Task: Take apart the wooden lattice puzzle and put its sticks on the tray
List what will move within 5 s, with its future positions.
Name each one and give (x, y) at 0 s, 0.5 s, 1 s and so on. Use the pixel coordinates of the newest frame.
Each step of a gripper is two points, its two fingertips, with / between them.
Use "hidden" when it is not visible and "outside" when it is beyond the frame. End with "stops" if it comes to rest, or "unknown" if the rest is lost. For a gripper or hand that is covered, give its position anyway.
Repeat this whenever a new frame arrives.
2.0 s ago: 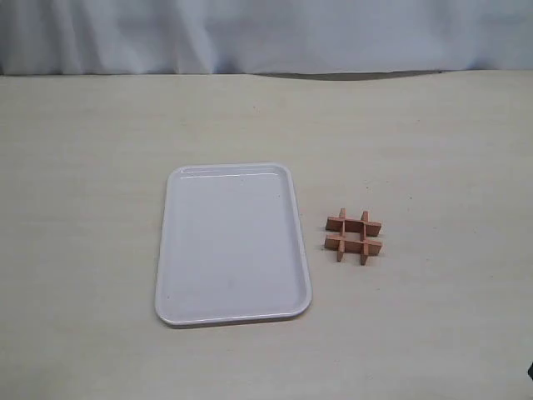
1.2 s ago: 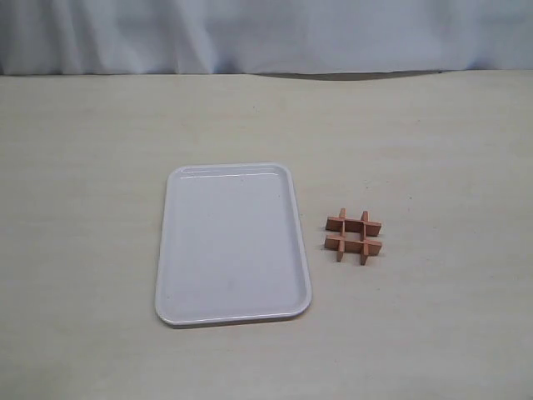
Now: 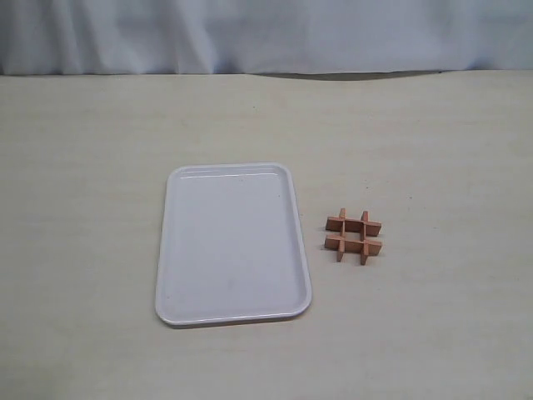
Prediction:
notched wooden stick: (353, 245) (353, 245) (353, 245) (353, 245) (353, 245) (348, 235) (341, 219) (333, 202) (264, 201) (221, 171) (215, 195)
robot's right gripper: outside (483, 119)/(487, 117) (406, 237)/(407, 234) (394, 269)/(395, 246) (378, 260)/(379, 237) (377, 267)/(377, 244) (377, 253)/(377, 248) (368, 217)/(369, 212) (286, 216)/(288, 211) (238, 187)/(240, 182) (239, 208)/(240, 203)

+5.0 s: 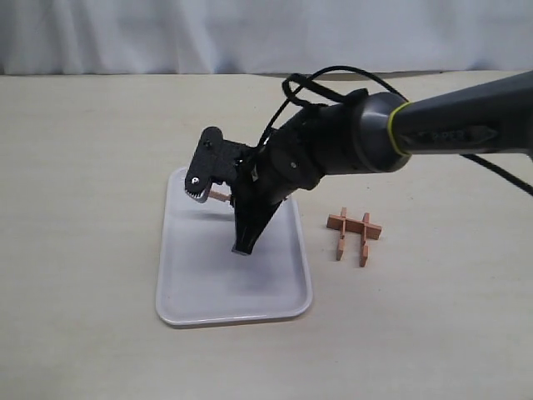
notched wooden stick: (215, 195) (211, 212) (210, 215) (210, 215) (210, 215) (210, 215) (210, 215) (210, 215) (210, 215) hidden hidden
notched wooden stick: (354, 226) (354, 226) (354, 226) (354, 226) (354, 226) (354, 226) (355, 222) (341, 207) (259, 190) (189, 217) (204, 215)
robot's right gripper: (239, 208)/(240, 203) (249, 226)/(259, 184) (366, 184)/(381, 152) (388, 231)/(396, 199) (384, 248)/(390, 216) (379, 249)/(384, 228) (379, 235)/(380, 230) (382, 219)/(383, 215) (270, 208)/(271, 202) (194, 225)/(194, 220) (238, 213)/(238, 208)

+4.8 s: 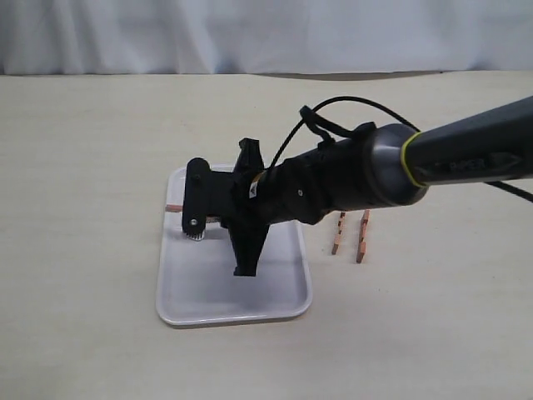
notched wooden stick: (195, 211) (217, 220) (217, 222) (217, 225) (217, 226) (217, 226) (217, 226) hidden (217, 226) stops
notched wooden stick: (363, 237) (363, 237) (363, 237) (363, 237) (374, 218) (374, 190) (301, 186) (221, 224) (204, 250) (203, 259) (203, 259)
robot's right gripper: (220, 221)/(220, 216) (239, 222)/(242, 201) (264, 172)/(295, 130) (346, 234)/(390, 219) (362, 243)/(370, 241) (384, 186)/(389, 185) (288, 195)/(292, 192) (224, 232)/(228, 228) (193, 255)/(222, 214) (297, 187)/(339, 167) (320, 224)/(362, 210)

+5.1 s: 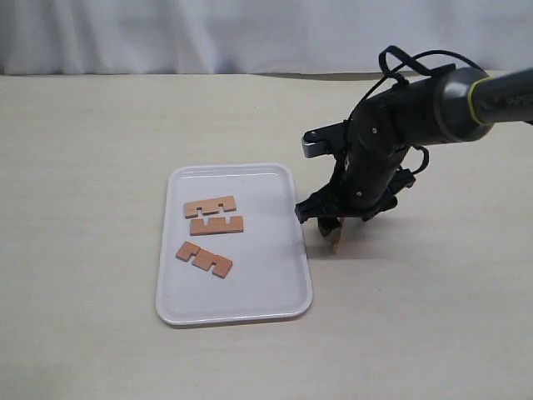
notched wooden stick: (339, 229) (303, 223) (266, 217) (263, 240) stops
robot's right gripper: (322, 229)/(361, 216) (340, 201)/(344, 199) (257, 210)/(261, 207) (235, 226)/(274, 202) (294, 194)/(297, 192) (496, 183)/(500, 183) outside outside outside outside outside

